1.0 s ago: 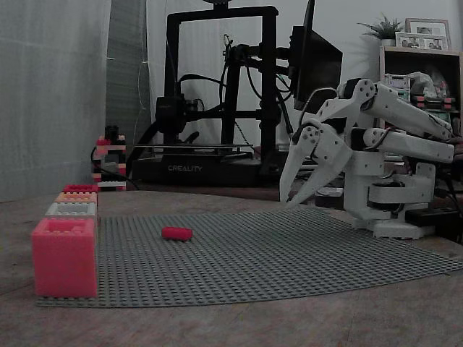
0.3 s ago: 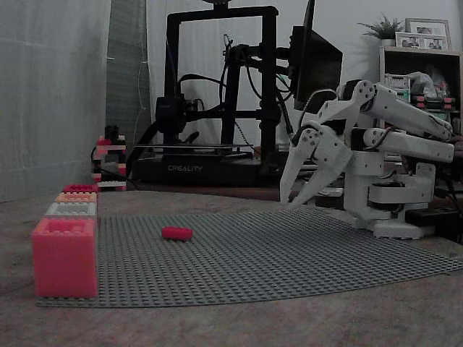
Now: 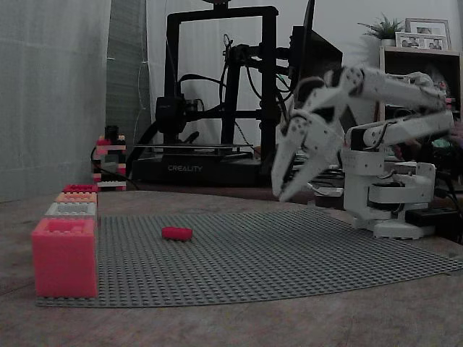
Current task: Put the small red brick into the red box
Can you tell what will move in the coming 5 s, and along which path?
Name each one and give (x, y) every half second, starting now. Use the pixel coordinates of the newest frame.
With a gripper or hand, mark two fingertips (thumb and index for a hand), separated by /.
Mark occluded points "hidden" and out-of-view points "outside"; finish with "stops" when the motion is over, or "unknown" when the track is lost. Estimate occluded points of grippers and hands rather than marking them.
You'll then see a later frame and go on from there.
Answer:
small red brick: (176, 233) (176, 233) (172, 229) (161, 219) (150, 208) (112, 170) (87, 161) (88, 164) hidden hidden hidden
human hand: outside (431, 117)/(430, 110) (422, 113)/(419, 106) (420, 113)/(417, 107) (418, 113)/(415, 107) (411, 117)/(408, 111) (407, 122)/(404, 116) (408, 123)/(405, 118) (420, 123)/(420, 115) (433, 122)/(435, 113) outside
gripper: (277, 198)/(277, 198) (219, 194)/(217, 193) (185, 217)/(170, 220) (181, 234)/(165, 238) (167, 231)/(162, 231) (111, 171)/(104, 166) (87, 166)/(82, 161) (88, 171)/(81, 162) (85, 170)/(83, 168) (137, 136)/(137, 136) (272, 206)/(272, 206)

